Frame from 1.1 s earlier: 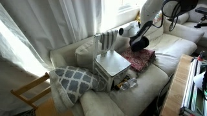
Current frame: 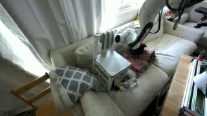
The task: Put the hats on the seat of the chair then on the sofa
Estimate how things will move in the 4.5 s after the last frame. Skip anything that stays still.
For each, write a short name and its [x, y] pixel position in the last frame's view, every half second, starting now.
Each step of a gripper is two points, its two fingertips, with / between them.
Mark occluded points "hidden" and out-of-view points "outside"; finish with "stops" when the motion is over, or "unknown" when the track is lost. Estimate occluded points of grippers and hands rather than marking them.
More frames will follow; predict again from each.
stacked black and red hats: [137, 48] [138, 49] [138, 50] [139, 51] stops
gripper: [135, 43]/[137, 47] [135, 44]/[138, 49] [136, 45]/[139, 50] [137, 49]/[141, 53] [138, 51]/[143, 55] [138, 51]/[142, 54] [138, 43]/[141, 47] [143, 31]/[145, 34] [143, 21]/[144, 24] [143, 15]/[143, 19]

